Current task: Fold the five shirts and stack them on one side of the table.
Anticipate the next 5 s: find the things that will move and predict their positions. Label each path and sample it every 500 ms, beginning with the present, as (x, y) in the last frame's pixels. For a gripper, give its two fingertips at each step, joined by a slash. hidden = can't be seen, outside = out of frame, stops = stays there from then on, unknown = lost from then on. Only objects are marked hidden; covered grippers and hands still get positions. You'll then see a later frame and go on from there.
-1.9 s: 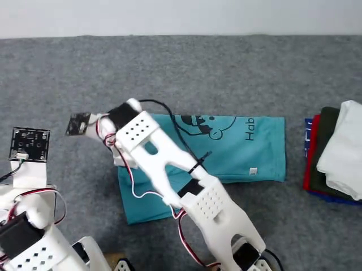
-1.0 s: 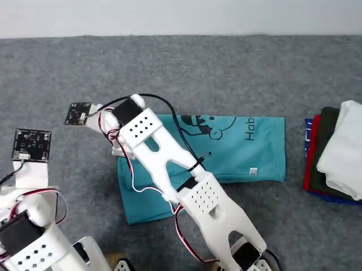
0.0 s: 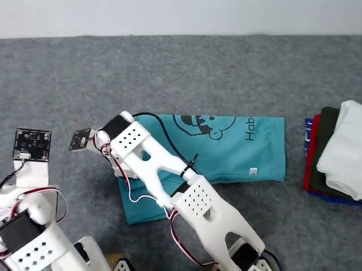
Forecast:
right gripper: (142, 164)/(143, 158) (137, 145)/(140, 138) (149, 130)/(152, 125) (152, 120)/(156, 116) (142, 133)/(146, 126) (133, 146)/(137, 137) (124, 159)/(128, 147) (117, 156)/(122, 144) (121, 157)/(124, 150) (123, 159)/(124, 155) (117, 161)/(118, 158)

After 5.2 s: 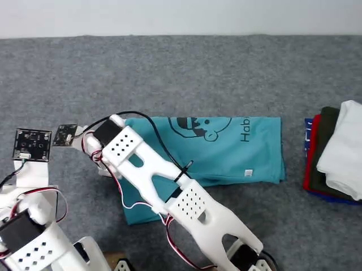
right gripper: (114, 163)/(116, 159) (127, 158)/(131, 148) (176, 149)/(183, 141) (229, 160)/(239, 156) (251, 173)/(263, 170) (256, 174)/(267, 171) (262, 172)/(270, 170) (268, 170)/(275, 169) (277, 166)/(283, 165) (287, 162)/(291, 161) (266, 160)/(274, 153)

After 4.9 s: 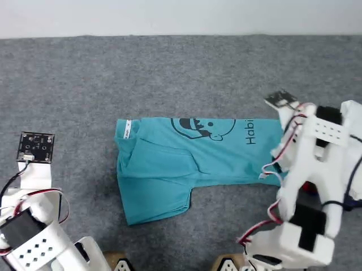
teal printed T-shirt: (193, 160) (193, 160) (193, 160) (193, 160) (197, 157) (201, 153) stops
left gripper: (49, 193)/(57, 193) (49, 193)/(57, 193) (49, 193)/(57, 193) (49, 193)/(57, 193) (49, 193)/(57, 193) (49, 193)/(57, 193) (49, 193)/(57, 193) (49, 194)/(57, 194) (49, 194)/(57, 194) (54, 191)/(62, 191) (67, 184)/(75, 185)
right gripper: (277, 159)/(286, 154) (221, 161)/(227, 152) (162, 207)/(167, 195) (146, 216)/(147, 204) (151, 187)/(152, 179) (156, 159)/(157, 154) (158, 150)/(160, 146) (157, 148)/(160, 142) (158, 138)/(162, 131) (171, 133)/(177, 126) (206, 135)/(215, 131)

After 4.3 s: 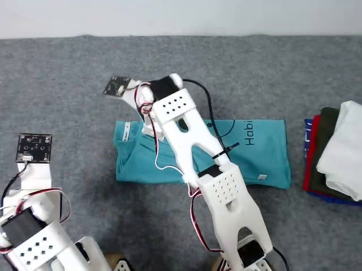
teal printed T-shirt: (202, 152) (202, 152) (202, 152) (202, 152) (202, 152) (201, 152) (197, 152) (187, 150) (176, 150) (164, 151) (158, 151)
left gripper: (49, 194)/(57, 194) (62, 187)/(70, 187) (74, 180)/(82, 181) (85, 176)/(93, 177) (92, 182)/(99, 182) (94, 184)/(101, 184) stops
right gripper: (157, 132)/(162, 124) (192, 134)/(200, 129) (226, 137)/(237, 134) (255, 142)/(269, 140) (261, 156)/(274, 154) (261, 157)/(269, 156) (257, 149)/(261, 147) (239, 134)/(243, 132) (212, 130)/(215, 128) (177, 128)/(181, 125) (142, 134)/(145, 130)

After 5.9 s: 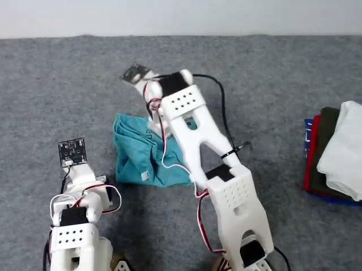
teal printed T-shirt: (157, 151) (155, 151) (154, 151) (154, 151) (154, 151) (153, 151) (153, 151) (165, 148) (180, 145) (193, 136) (193, 136)
right gripper: (162, 132)/(169, 124) (147, 135)/(153, 127) (143, 150)/(148, 142) (144, 149)/(149, 141) (127, 147)/(132, 139) (123, 137)/(129, 130) (167, 127)/(177, 121) (189, 124)/(197, 119) (203, 123)/(207, 119) (205, 111)/(207, 106) (198, 97)/(206, 90)

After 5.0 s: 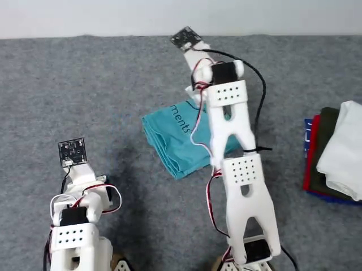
right gripper: (198, 97)/(206, 90) (186, 123)/(195, 117) (177, 148)/(186, 143) (173, 160)/(181, 155) (159, 141)/(166, 135) (150, 123)/(156, 117) (149, 109)/(156, 103) (163, 106)/(170, 100) (195, 117)/(204, 113) (218, 130)/(227, 128) (229, 131)/(234, 130)

